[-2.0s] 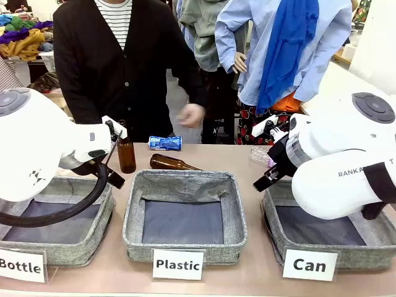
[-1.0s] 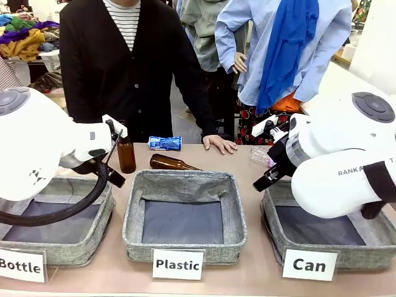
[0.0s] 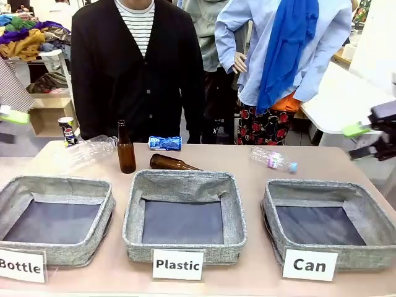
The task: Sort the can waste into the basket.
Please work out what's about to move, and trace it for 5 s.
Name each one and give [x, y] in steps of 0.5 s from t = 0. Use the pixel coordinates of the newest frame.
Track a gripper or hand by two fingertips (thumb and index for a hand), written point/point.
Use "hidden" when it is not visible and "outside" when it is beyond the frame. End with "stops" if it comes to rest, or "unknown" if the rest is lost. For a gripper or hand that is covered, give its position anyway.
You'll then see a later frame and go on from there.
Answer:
small clear plastic bottle with blue cap: [273, 160] [273, 160] [273, 160] [273, 160] [273, 160] [273, 160] [273, 158] [259, 152] [239, 172] [217, 208] [182, 228]
hand on the right: outside outside outside [213, 132]/[217, 134] [249, 148]/[260, 145] [265, 168]/[287, 157] [264, 166]/[287, 155] [245, 158]/[274, 147] [221, 168]/[256, 160] [199, 191]/[236, 186] [213, 160]/[239, 163]
robot's left gripper: [32, 120]/[25, 140] outside outside outside [24, 111]/[12, 131] [101, 120]/[81, 125] [105, 120]/[85, 124] [134, 112]/[114, 111] [119, 108]/[102, 105] [8, 121]/outside [18, 130]/[8, 142]
robot's right gripper: [349, 150]/[344, 124] [383, 160]/[389, 130] stops

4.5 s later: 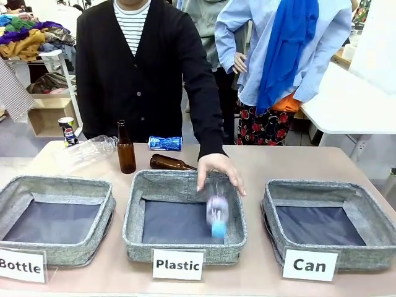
small clear plastic bottle with blue cap: [217, 208] [182, 228] [166, 233] stops
brown glass bottle: [175, 165] [175, 165] [175, 165] [175, 165] [175, 165] [175, 165] [175, 165] [175, 165] [175, 164] [162, 145] [141, 115]
hand on the right: [199, 191]/[236, 186] [213, 160]/[239, 163] outside outside outside outside [188, 135]/[194, 139] [180, 136]/[185, 144] [177, 160]/[178, 170] [167, 144]/[166, 153] [143, 112]/[142, 121]
robot's left gripper: [8, 121]/outside [18, 130]/[8, 142] [85, 123]/[68, 124] [161, 119]/[147, 107] [169, 140]/[167, 119] [168, 140]/[167, 119] [165, 142]/[165, 120] [164, 126]/[164, 106] [136, 129]/[150, 108] [22, 120]/[34, 94] [60, 121]/[69, 101]

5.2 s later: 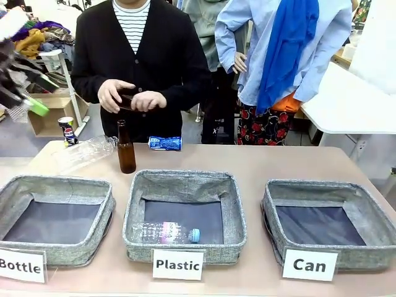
brown glass bottle: [132, 103] [123, 90] [85, 107] [55, 154] [45, 207] [41, 228] [40, 229] [42, 227] [39, 229] [36, 232] [33, 236]
hand on the left: [134, 86]/[121, 101] [121, 84]/[117, 98] [82, 98]/[75, 114] [56, 141]/[41, 157] [49, 189]/[25, 203] [64, 155]/[48, 168] [87, 83]/[85, 98] outside outside outside [121, 119]/[121, 131]
hand on the right: [134, 99]/[133, 109] [133, 88]/[132, 104] [153, 109]/[154, 120] outside outside outside outside outside outside outside outside
robot's left gripper: [53, 107]/[62, 89] outside outside outside outside outside outside [22, 132]/[42, 114] [88, 177]/[110, 145] [117, 145]/[123, 112] [115, 155]/[125, 122]

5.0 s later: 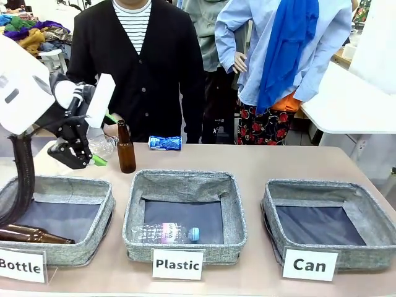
brown glass bottle: [126, 148] [126, 148] [126, 148] [124, 142] [114, 126] [91, 160] [69, 195] [54, 217] stops
hand on the left: [121, 119]/[121, 131] [134, 119]/[123, 127] [140, 137]/[120, 147] [136, 141]/[127, 144] [127, 124]/[117, 126] [108, 149]/[99, 155] [88, 174]/[80, 184] [93, 157]/[84, 166] [121, 117]/[117, 122] outside outside
robot's left gripper: [115, 155]/[125, 122] [136, 144]/[148, 115] [58, 103]/[77, 75] outside [17, 127]/[26, 106] outside outside outside outside [54, 111]/[59, 87] [124, 118]/[130, 95]

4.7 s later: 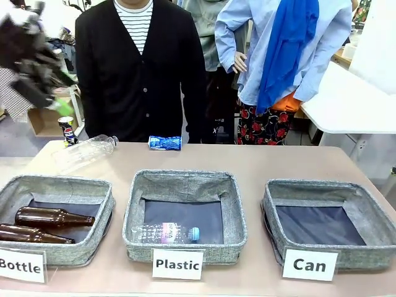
large clear plastic bottle: [85, 153] [85, 153] [85, 153] [85, 153] [85, 153] [85, 153] [84, 154] [92, 141] [144, 143] [168, 169] [183, 200]
hand on the right: outside outside outside [170, 137]/[174, 143] [151, 118]/[152, 126] [105, 123]/[101, 127] [91, 133]/[83, 146] [94, 130]/[84, 140] [145, 127]/[136, 137] [165, 138]/[162, 149] [176, 153]/[179, 165]
robot's left gripper: [91, 112]/[95, 89] [136, 119]/[144, 97] [138, 118]/[146, 96] [158, 128]/[164, 105] [159, 132]/[162, 111] [40, 76]/[49, 52] outside outside outside outside [15, 101]/[12, 91]

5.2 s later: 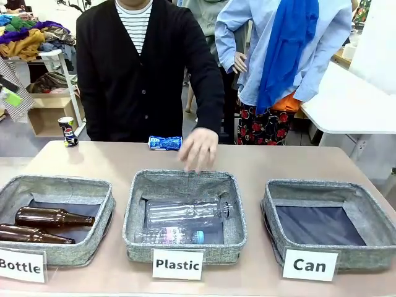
hand on the right: [180, 158]/[186, 171] [184, 103]/[184, 107] [189, 142]/[194, 146] outside outside outside outside outside outside outside outside
robot's left gripper: [41, 104]/[39, 94] [51, 102]/[48, 89] [125, 134]/[123, 114] [156, 141]/[157, 123] [166, 143]/[168, 127] [167, 145]/[173, 129] [168, 147]/[174, 131] [172, 148]/[175, 133] [173, 151]/[175, 139] [173, 150]/[174, 143] [179, 145]/[181, 139]

